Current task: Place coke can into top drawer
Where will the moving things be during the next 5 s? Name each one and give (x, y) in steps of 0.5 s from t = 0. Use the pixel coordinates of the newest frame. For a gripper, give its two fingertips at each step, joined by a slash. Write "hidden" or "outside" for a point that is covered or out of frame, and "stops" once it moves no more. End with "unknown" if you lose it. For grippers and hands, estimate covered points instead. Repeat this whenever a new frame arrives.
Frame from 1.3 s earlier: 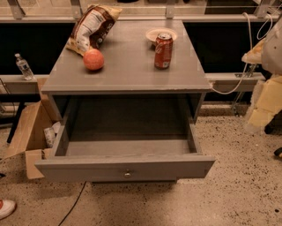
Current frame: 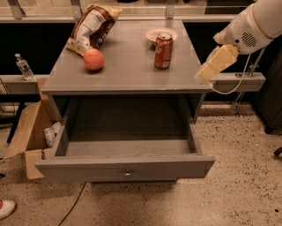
red coke can: (163, 51) (163, 51) (163, 51) (163, 51) (163, 51) (162, 51) (155, 53) (157, 52) (162, 52) (167, 57) (167, 71)
robot gripper with yellow fingers: (198, 80)/(200, 72) (187, 78)/(189, 70) (173, 73)/(176, 64) (160, 68)/(163, 55) (153, 63)/(156, 47) (148, 59)/(152, 43) (147, 53)/(149, 44) (149, 53)/(151, 44) (155, 54)/(156, 44) (160, 60)/(160, 48) (161, 76)/(161, 62)

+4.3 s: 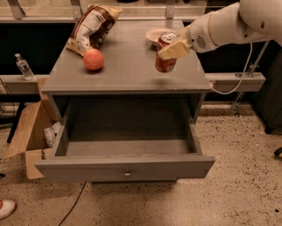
red coke can: (167, 52) (167, 67) (167, 81) (168, 95) (170, 107) (161, 124) (154, 130) (148, 130) (143, 132) stops
robot gripper with yellow fingers: (160, 55)/(160, 44) (161, 71)/(161, 57) (162, 86)/(161, 71) (164, 101)/(162, 84) (165, 113)/(164, 97) (156, 128)/(156, 114) (149, 133)/(149, 121) (142, 134)/(143, 122) (137, 136)/(138, 124) stops

